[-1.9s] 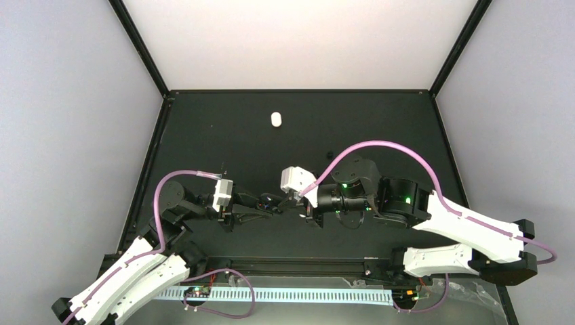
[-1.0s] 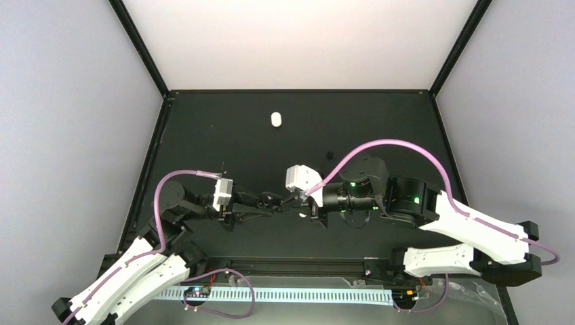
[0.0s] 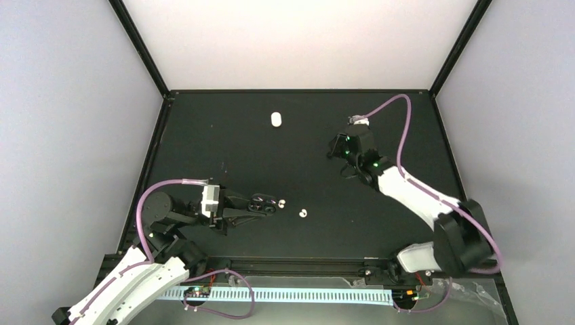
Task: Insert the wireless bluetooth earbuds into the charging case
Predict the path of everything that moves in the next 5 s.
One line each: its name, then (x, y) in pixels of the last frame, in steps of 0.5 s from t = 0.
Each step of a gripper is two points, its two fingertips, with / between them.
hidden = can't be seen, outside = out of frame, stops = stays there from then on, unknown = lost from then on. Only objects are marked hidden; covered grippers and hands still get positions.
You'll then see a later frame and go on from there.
right gripper: (331, 144)/(328, 156) (326, 134)/(324, 144) (321, 132)/(319, 144) (323, 136)/(321, 149) (324, 138)/(322, 151) (326, 140)/(324, 153) (327, 143)/(326, 156) (329, 146)/(327, 159) (329, 146)/(327, 159) (329, 149)/(327, 161) (329, 152)/(328, 161)

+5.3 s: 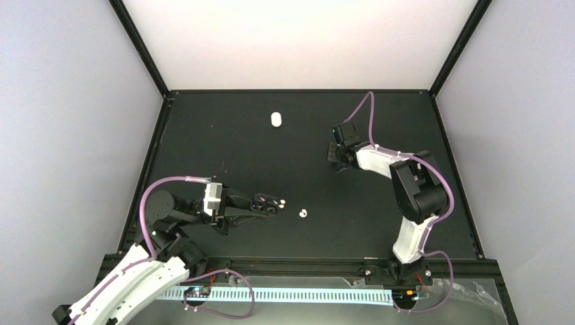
black earbud: (330, 156) (330, 157) (330, 156) (310, 165) (290, 184) (272, 204) (264, 208) (261, 209) stops
right gripper: (329, 154)/(328, 160) (329, 154)/(328, 161) (330, 154)/(329, 159) (310, 163)/(310, 168) (290, 182)/(291, 186) (272, 202)/(273, 205) (264, 206)/(265, 209) (261, 207)/(262, 211) stops

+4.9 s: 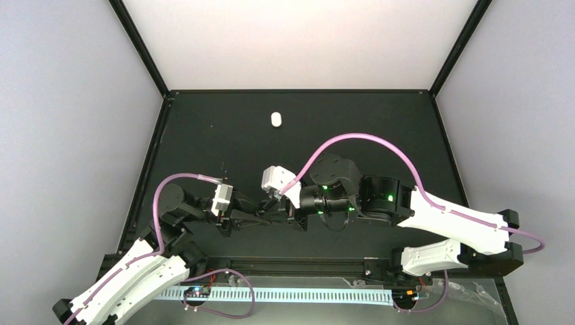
black charging case: (269, 211) (268, 210) (267, 209) (267, 207) (266, 207) (266, 207) (266, 207) (266, 208) (265, 208) (265, 209) (257, 184)
left gripper: (270, 209)/(270, 223) (270, 209)/(269, 222) (269, 208)/(268, 221) (268, 206)/(267, 220) (268, 206)/(267, 219) (268, 206)/(267, 219) (268, 206)/(267, 219) (267, 206)/(266, 220) (267, 206)/(265, 220) (267, 205)/(266, 218) (258, 180)/(259, 191)
right gripper: (258, 210)/(260, 214) (273, 207)/(274, 211) (281, 207)/(282, 210) (276, 209)/(277, 212) (271, 210)/(271, 214) (261, 209)/(262, 212) (261, 203)/(261, 206) (267, 193)/(268, 197) (264, 196)/(265, 199) (267, 197)/(268, 201) (283, 197)/(285, 201)

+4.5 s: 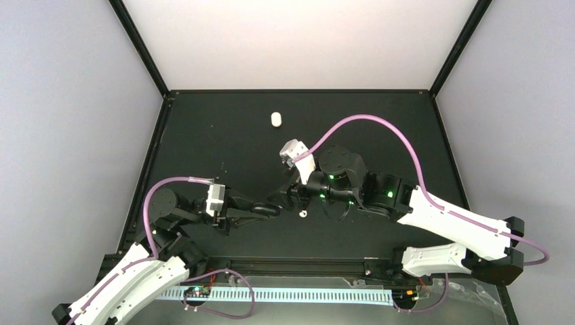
black charging case: (265, 209) (257, 185) (248, 160) (248, 154) (251, 157) stops
left gripper: (267, 205)/(266, 218) (259, 180)/(259, 191) (250, 156)/(252, 165) (250, 149)/(252, 158) (254, 152)/(254, 162) (254, 153)/(254, 164) (248, 149)/(249, 162) (236, 144)/(241, 156) (222, 141)/(228, 149) (229, 149)/(233, 157) (234, 151)/(237, 158)
right gripper: (267, 198)/(268, 201) (283, 197)/(285, 201) (299, 196)/(302, 201) (310, 197)/(313, 202) (313, 197)/(315, 202) (313, 197)/(315, 202) (313, 194)/(316, 199) (309, 184)/(312, 191) (286, 137)/(287, 147) (275, 111)/(273, 125) (271, 105)/(272, 118)

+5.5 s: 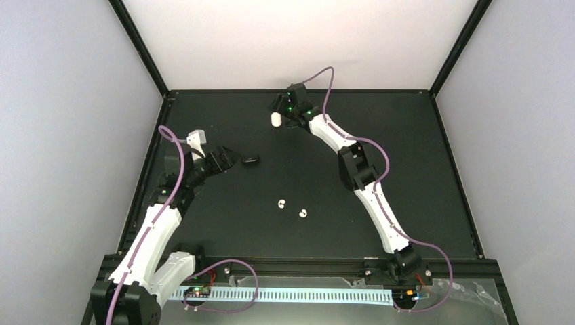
white charging case: (276, 119) (275, 119) (270, 123) (265, 129) (261, 133) stops
left gripper: (235, 151)/(239, 158) (235, 151)/(239, 158) (234, 151)/(238, 158) (235, 151)/(239, 158) (236, 147)/(239, 155) (236, 138)/(241, 145) (247, 113)/(251, 121) (260, 104)/(263, 113) (268, 111)/(263, 118) (273, 123)/(256, 124) (272, 126)/(256, 127)
right gripper: (271, 103)/(275, 116) (270, 104)/(277, 116) (263, 109)/(275, 121) (258, 122)/(271, 131) (259, 130)/(271, 137) (272, 131)/(278, 137) (290, 153)/(294, 159) (308, 171)/(312, 178) (319, 176)/(323, 183) (323, 180)/(328, 187) (326, 180)/(330, 187)

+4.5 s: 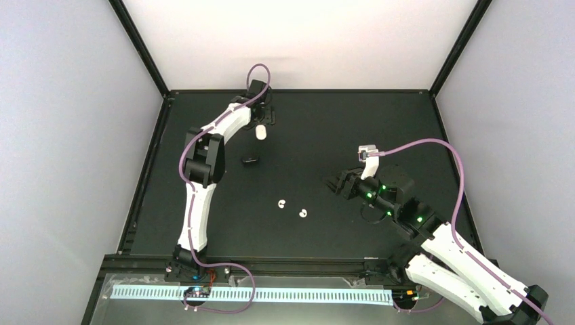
white charging case: (261, 132) (262, 133) (263, 134) (279, 150) (306, 179) (312, 191) (314, 192) stops
left gripper: (273, 123)/(256, 124) (272, 126)/(256, 127) (272, 129)/(257, 130) (286, 146)/(277, 148) (310, 174)/(312, 183) (315, 185)/(318, 196) (315, 183)/(319, 194) (278, 155)/(280, 167) (252, 141)/(250, 155) (256, 153)/(251, 165) (258, 158)/(252, 168)
right gripper: (323, 180)/(328, 187) (326, 180)/(330, 187) (328, 180)/(333, 188) (340, 182)/(345, 190) (361, 185)/(367, 197) (370, 187)/(376, 201) (365, 187)/(373, 200) (339, 181)/(344, 192) (315, 175)/(317, 187) (304, 172)/(303, 185) (305, 178)/(301, 192)

